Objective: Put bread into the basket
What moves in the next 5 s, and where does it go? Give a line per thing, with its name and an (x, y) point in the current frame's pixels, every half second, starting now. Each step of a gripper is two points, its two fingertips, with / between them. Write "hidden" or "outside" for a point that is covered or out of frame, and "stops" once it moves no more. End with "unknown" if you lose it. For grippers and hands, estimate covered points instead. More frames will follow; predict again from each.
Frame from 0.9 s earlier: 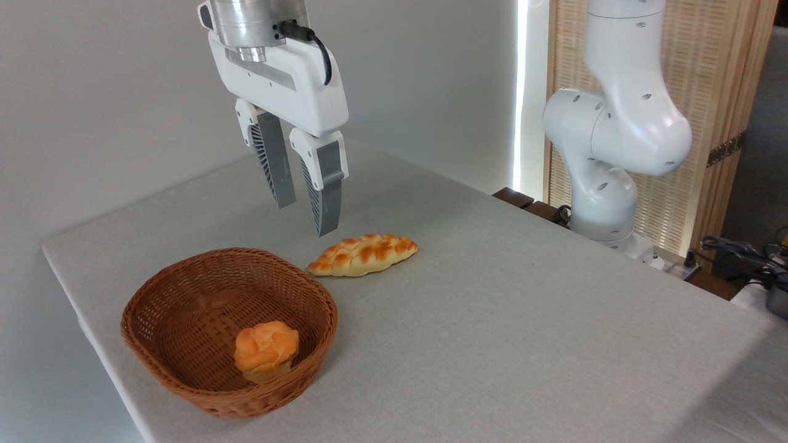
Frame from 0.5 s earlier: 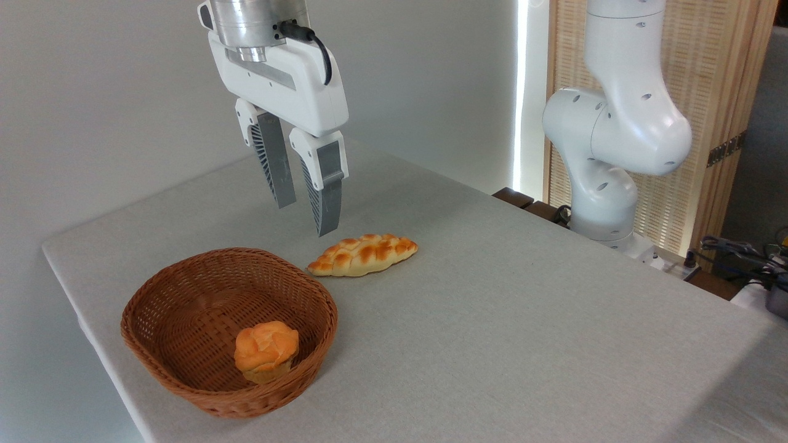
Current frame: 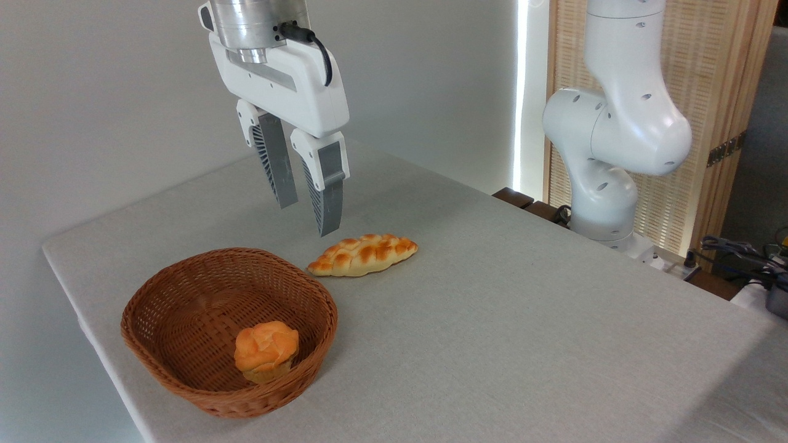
golden braided bread loaf: (363, 255) (363, 255) (363, 255) (363, 255) (363, 255) (363, 255) (363, 255) (337, 235) (310, 216) (257, 231) (202, 265)
white gripper with gray fingers: (289, 204)/(329, 233) (302, 197)/(330, 226) (330, 206)/(347, 234) (341, 218)/(357, 245) (351, 230)/(366, 257) (362, 242)/(376, 268) (364, 249)/(374, 266) (340, 228)/(351, 243) (315, 207)/(327, 221) (264, 221)/(277, 235) (211, 254)/(225, 269)

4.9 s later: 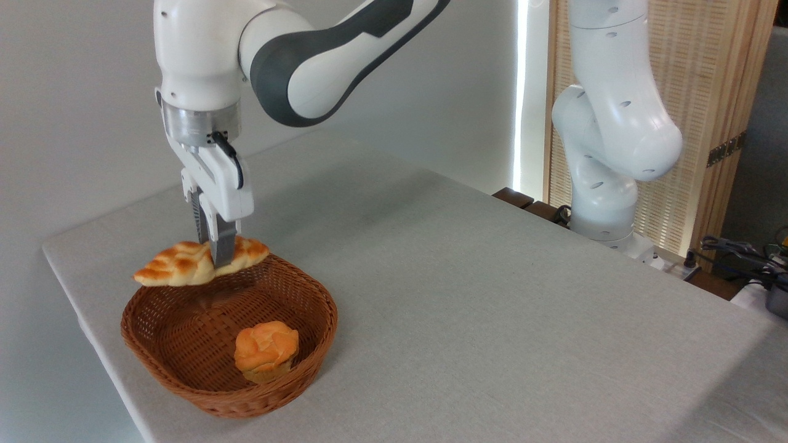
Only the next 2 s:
golden braided bread loaf: (201, 262) (209, 277) (219, 305) (225, 326) (225, 326)
white gripper with gray fingers: (209, 251)/(223, 266) (217, 268)/(232, 283) (217, 268)/(235, 292) (233, 240)/(261, 272) (262, 208)/(299, 240)

